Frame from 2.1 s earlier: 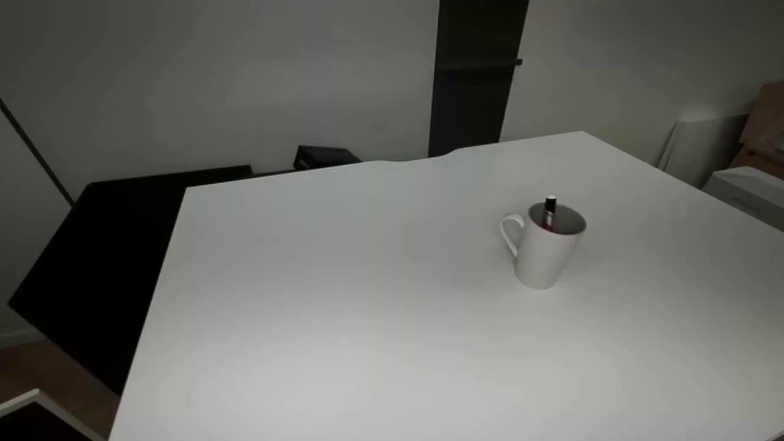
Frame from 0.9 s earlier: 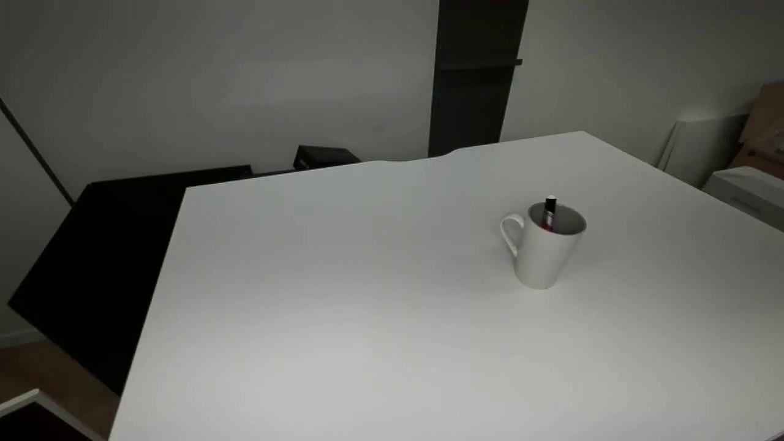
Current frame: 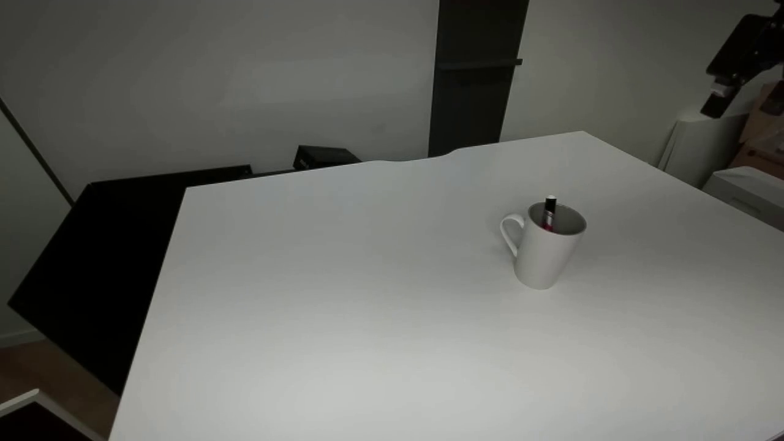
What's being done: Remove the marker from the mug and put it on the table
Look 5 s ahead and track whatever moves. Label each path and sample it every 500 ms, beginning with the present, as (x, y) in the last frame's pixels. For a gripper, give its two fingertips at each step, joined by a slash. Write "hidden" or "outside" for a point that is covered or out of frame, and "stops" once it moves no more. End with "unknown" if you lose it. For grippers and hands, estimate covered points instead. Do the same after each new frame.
gripper: (766, 110)/(711, 114) (672, 130)/(631, 124) (663, 134)/(623, 129) (635, 155)/(596, 154) (606, 175)/(570, 177) (585, 185)/(551, 188) (575, 181)/(541, 180) (571, 190)/(537, 190) (570, 194)/(535, 193) (570, 197)/(534, 196) (565, 201)/(541, 202)

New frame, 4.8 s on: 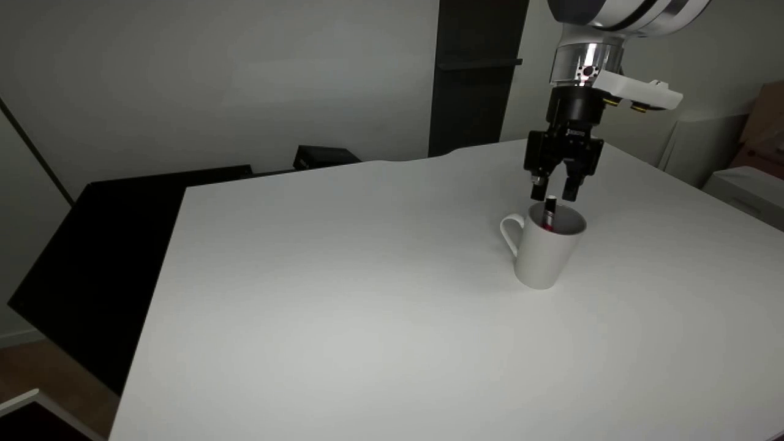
black marker with white cap: (543, 238) (543, 238) (543, 238) (542, 227) (541, 203) (547, 157) (534, 122) (493, 146) (473, 209) (487, 252) (491, 264)
gripper: (568, 199)/(538, 200) (558, 201)/(543, 202) (555, 200)/(544, 201) (554, 192)/(542, 193) (552, 167)/(539, 167) (557, 118)/(544, 118) (546, 76)/(532, 76) (499, 97)/(485, 97) (474, 165)/(459, 167) (489, 212)/(474, 214) (496, 230)/(480, 232)

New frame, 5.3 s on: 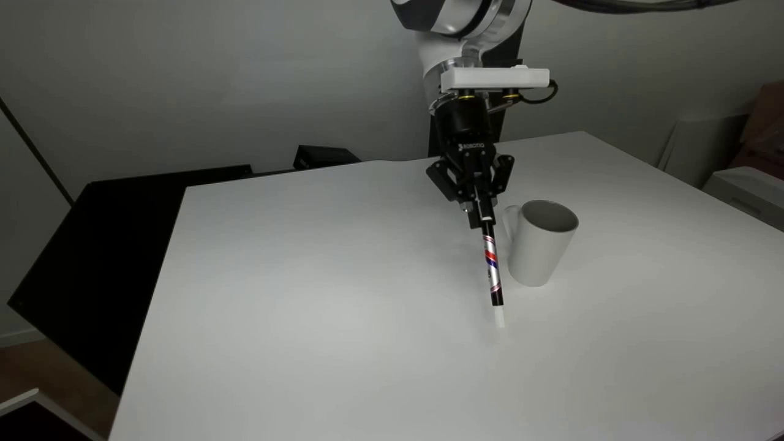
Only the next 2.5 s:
black marker with white cap: (494, 272) (486, 270) (470, 260) (462, 265) stops
gripper: (491, 227)/(475, 230) (485, 226)/(469, 229) (468, 219)/(454, 222) (467, 214)/(444, 219) (458, 193)/(421, 202) (438, 169)/(399, 178)

